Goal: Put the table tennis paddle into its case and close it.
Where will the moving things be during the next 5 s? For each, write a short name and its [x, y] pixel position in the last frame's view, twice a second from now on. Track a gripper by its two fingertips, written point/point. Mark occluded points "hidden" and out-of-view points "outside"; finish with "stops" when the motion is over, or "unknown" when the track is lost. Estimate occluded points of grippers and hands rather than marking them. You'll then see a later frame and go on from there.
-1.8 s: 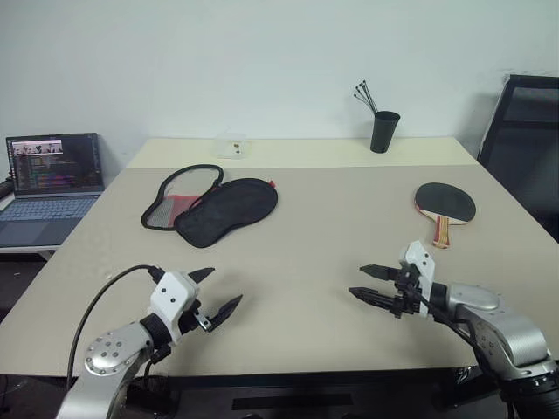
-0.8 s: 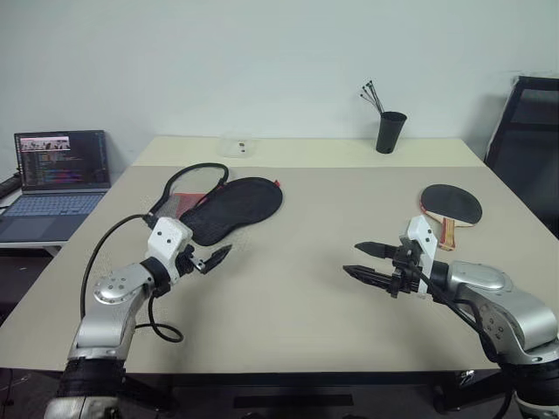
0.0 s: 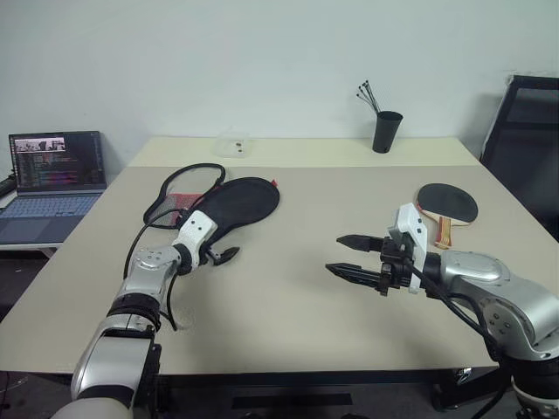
black and red paddle case: [211, 205] [211, 205] [207, 204] [250, 205] [293, 205] [304, 208] [306, 210] [307, 210] [306, 212] [309, 219] [313, 226]
left gripper: [208, 234]/[239, 248] [204, 231]/[234, 243] [208, 234]/[214, 237] [261, 232]/[267, 236] [314, 231]/[320, 234] [320, 226]/[330, 233] [281, 214]/[297, 224] [232, 202]/[252, 211] [229, 200]/[251, 210] [244, 205]/[263, 218] [259, 211]/[275, 226]
right gripper: [336, 239]/[325, 265] [338, 240]/[327, 266] [341, 237]/[328, 261] [349, 234]/[336, 258] [357, 231]/[344, 256] [357, 223]/[341, 243] [349, 219]/[331, 236] [335, 227]/[318, 246] [316, 237]/[311, 243] [334, 241]/[331, 246] [353, 245]/[351, 250]

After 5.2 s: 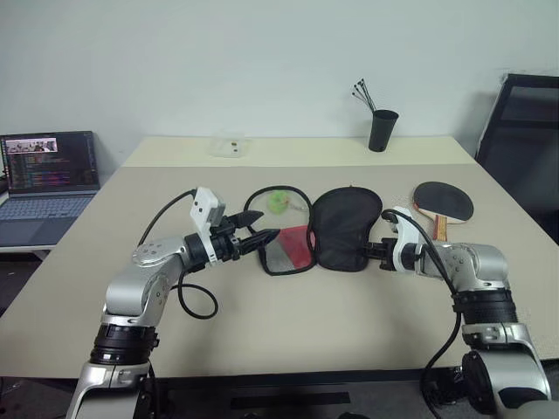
table tennis paddle: [445, 209] [445, 209] [445, 209] [440, 207] [439, 206] [431, 206] [426, 243] [423, 258] [416, 259] [401, 249] [370, 225]
left gripper: [265, 213]/[280, 230] [264, 209]/[281, 227] [267, 210]/[285, 228] [283, 214]/[297, 232] [285, 216]/[300, 236] [285, 217]/[300, 237] [295, 230]/[306, 253] [298, 250]/[305, 278] [293, 264]/[300, 294] [291, 266]/[297, 296] [286, 268]/[292, 299]
right gripper: [360, 247]/[359, 251] [357, 244]/[356, 249] [380, 222]/[369, 226] [442, 219]/[422, 231] [427, 221]/[416, 229] [443, 227]/[433, 236] [448, 267]/[438, 288] [452, 282]/[437, 312] [434, 263]/[416, 294] [416, 251]/[400, 274] [385, 237]/[374, 249]

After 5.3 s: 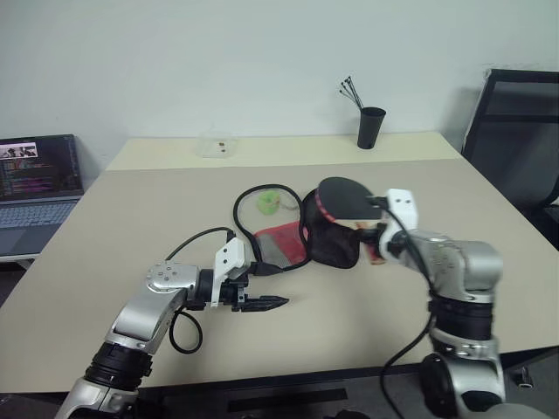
table tennis paddle: [351, 210] [334, 216] [336, 216] [337, 214] [338, 215] [339, 216] [339, 217] [338, 218] [337, 218] [336, 218] [343, 219]
left gripper: [284, 270]/[289, 300] [283, 270]/[289, 300] [283, 270]/[289, 299] [284, 270]/[290, 300] [285, 271]/[290, 300] [283, 270]/[289, 300] [281, 268]/[288, 297] [279, 265]/[288, 294] [258, 249]/[267, 270] [235, 243]/[239, 252] [248, 239]/[250, 242]
right gripper: [366, 229]/[359, 234] [342, 231]/[336, 236] [340, 231]/[334, 237] [340, 230]/[334, 236] [340, 230]/[332, 236] [344, 230]/[329, 239] [339, 229]/[321, 241] [331, 228]/[312, 241] [352, 216]/[327, 232] [370, 207]/[342, 224] [369, 204]/[344, 223]

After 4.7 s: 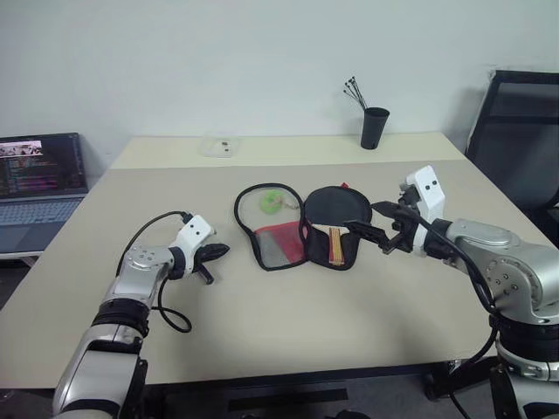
black and red paddle case: [305, 227] [318, 226] [335, 222] [338, 225] [337, 225] [332, 225] [330, 225] [330, 223] [306, 238] [281, 270] [286, 291]
table tennis paddle: [336, 218] [343, 219] [341, 219] [341, 219] [338, 219] [334, 219] [332, 219] [332, 219] [307, 233] [283, 262] [286, 279]
green pom-pom zipper charm: [270, 203] [278, 201] [277, 201] hidden [273, 201] [269, 202] [269, 202] [267, 203] [258, 207] [248, 223] [245, 237]
left gripper: [228, 246]/[230, 249] [268, 232]/[270, 234] [319, 213]/[320, 216] [324, 206]/[325, 209] [288, 212]/[289, 215] [275, 215]/[276, 217] [273, 216]/[273, 218] [269, 219]/[269, 222] [252, 256]/[252, 260] [252, 291]/[252, 295] [238, 306]/[238, 310]
right gripper: [370, 205]/[343, 223] [374, 206]/[348, 224] [387, 210]/[358, 229] [392, 220]/[363, 233] [376, 229]/[349, 233] [355, 225]/[334, 235] [351, 227]/[331, 234] [341, 234]/[336, 239] [316, 249]/[312, 253] [295, 279]/[293, 284] [302, 300]/[300, 305]

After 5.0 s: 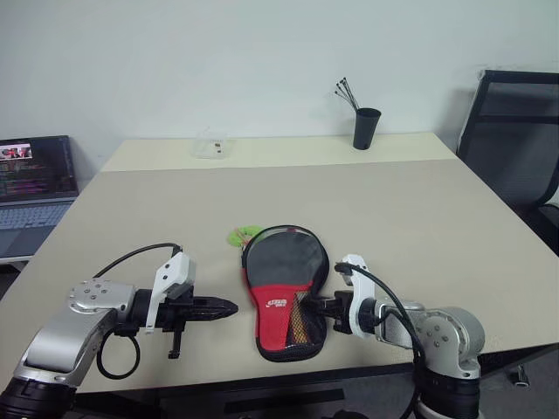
black and red paddle case: [286, 291] [285, 293] [285, 299] stops
table tennis paddle: [286, 279] [286, 283] [286, 288] stops
green pom-pom zipper charm: [245, 237] [245, 238] [245, 241] [245, 242] [245, 242] [247, 241] [247, 240] [249, 239] [248, 240] [253, 223] [294, 214]
left gripper: [238, 306]/[238, 310] [231, 310]/[231, 313] [231, 311]/[231, 314] [233, 295]/[235, 301] [235, 276]/[239, 285] [216, 238]/[237, 255] [224, 234]/[247, 249] [238, 237]/[252, 247] [243, 241]/[247, 245] [249, 223]/[251, 226] [289, 213]/[292, 216]
right gripper: [302, 300]/[300, 305] [299, 304]/[297, 308] [300, 310]/[298, 314] [306, 290]/[296, 304] [313, 264]/[293, 290] [291, 256]/[269, 284] [285, 255]/[262, 282] [285, 254]/[261, 281] [283, 268]/[263, 290] [282, 273]/[264, 293] [282, 275]/[264, 296]

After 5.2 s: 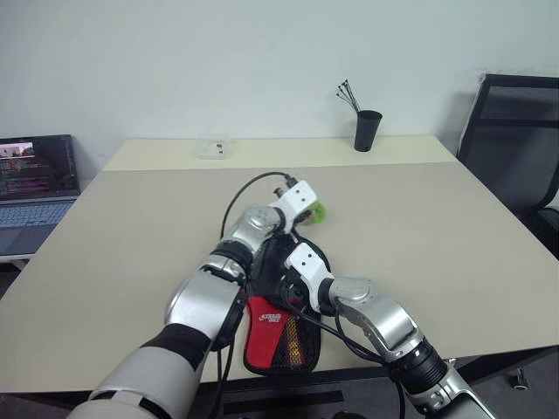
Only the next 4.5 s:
table tennis paddle: [286, 292] [287, 292] [287, 293] [289, 293] [290, 293] [288, 293] [288, 293] [290, 293] [296, 293] [298, 294]
green pom-pom zipper charm: [314, 212] [331, 223] [335, 235] [339, 237] [340, 237] [336, 237] [336, 237] [340, 241] [359, 263] [352, 309]
left gripper: [309, 210]/[312, 214] [318, 210]/[326, 215] [311, 210]/[327, 217] [282, 205]/[297, 219] [279, 231]/[288, 252] [288, 247]/[297, 265] [290, 250]/[300, 267] [296, 254]/[305, 274] [306, 255]/[315, 275] [313, 254]/[323, 275]
right gripper: [282, 276]/[265, 297] [282, 276]/[264, 297] [281, 277]/[264, 298] [289, 267]/[270, 291] [320, 241]/[297, 260] [349, 223]/[324, 232] [349, 228]/[330, 235] [344, 235]/[341, 239] [364, 259]/[361, 262] [358, 302]/[354, 306]

